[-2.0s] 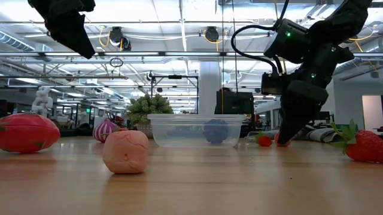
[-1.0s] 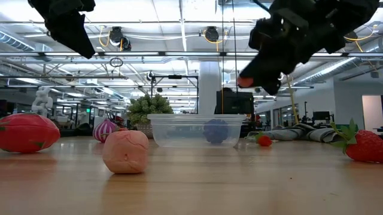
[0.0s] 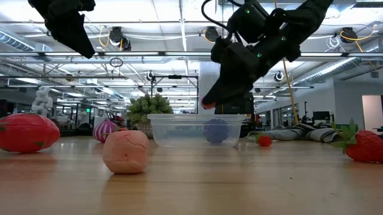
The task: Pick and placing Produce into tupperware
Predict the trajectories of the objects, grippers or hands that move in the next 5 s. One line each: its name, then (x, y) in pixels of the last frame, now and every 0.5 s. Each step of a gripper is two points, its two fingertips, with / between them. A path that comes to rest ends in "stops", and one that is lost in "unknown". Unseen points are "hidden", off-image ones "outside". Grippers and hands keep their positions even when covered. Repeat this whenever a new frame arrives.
small pink toy fruit: (209, 102) (216, 108) (217, 106) (211, 100) (212, 101) (211, 98) (204, 92) (203, 85) (214, 101) (220, 115) (220, 117)
robot's right gripper: (205, 106)/(206, 109) (216, 115)/(217, 119) (216, 112)/(216, 117) (207, 102)/(208, 106) (208, 105)/(209, 108) (205, 100)/(205, 104) (200, 93)/(200, 98) (195, 84)/(196, 90) (214, 108)/(215, 112) (217, 126)/(218, 128) (217, 126)/(218, 128)

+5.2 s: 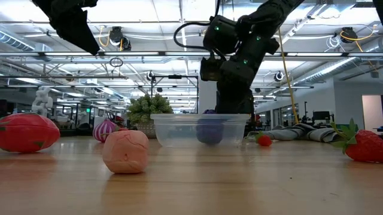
small pink toy fruit: (220, 118) (218, 115) (227, 131) (232, 136) (241, 137) stops
clear plastic container: (200, 130) (200, 130) (200, 130) (202, 130) (207, 130) (210, 130) stops
robot's right gripper: (215, 124)/(215, 126) (213, 119)/(214, 122) (218, 121)/(217, 124) (224, 119)/(220, 123) (220, 122)/(217, 123) (220, 123)/(217, 123) (217, 122)/(215, 123) (213, 120)/(210, 121) (198, 97)/(197, 99) (256, 79)/(253, 83) (279, 110)/(278, 112)

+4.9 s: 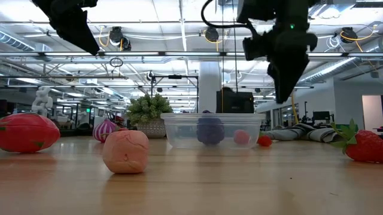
robot's right gripper: (282, 102)/(280, 104) (273, 122)/(273, 124) (268, 125)/(268, 127) (264, 127)/(264, 130) (263, 127)/(264, 130) (265, 134)/(265, 136) (264, 134)/(265, 136) (265, 134)/(266, 136) (263, 133)/(264, 135) (263, 133)/(264, 136) (269, 138)/(271, 140)

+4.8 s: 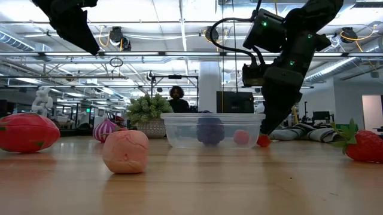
robot's right gripper: (263, 133)/(265, 136) (270, 143)/(272, 145) (265, 141)/(267, 144) (262, 140)/(264, 143) (264, 141)/(265, 143) (267, 143)/(268, 144) (267, 143)/(268, 144) (272, 145)/(273, 146) (278, 147)/(280, 148) (279, 148)/(281, 148) (306, 153)/(307, 155)

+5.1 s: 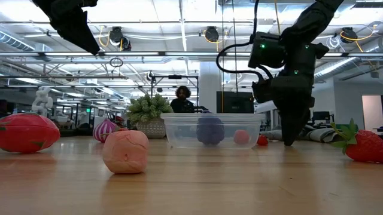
robot's right gripper: (309, 153)/(311, 155) (298, 137)/(295, 140) (280, 126)/(277, 128) (272, 125)/(268, 127) (267, 122)/(263, 125) (263, 127)/(259, 129) (261, 139)/(257, 140) (260, 138)/(257, 139) (262, 139)/(259, 140) stops

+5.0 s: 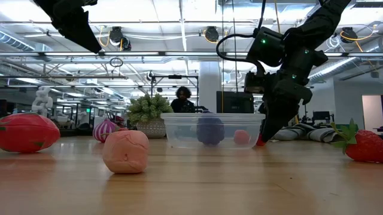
robot's right gripper: (263, 140)/(261, 141) (264, 141)/(263, 142) (272, 145)/(271, 145) (275, 146)/(274, 146) (270, 144)/(268, 145) (264, 142)/(262, 142) (260, 140)/(258, 140) stops

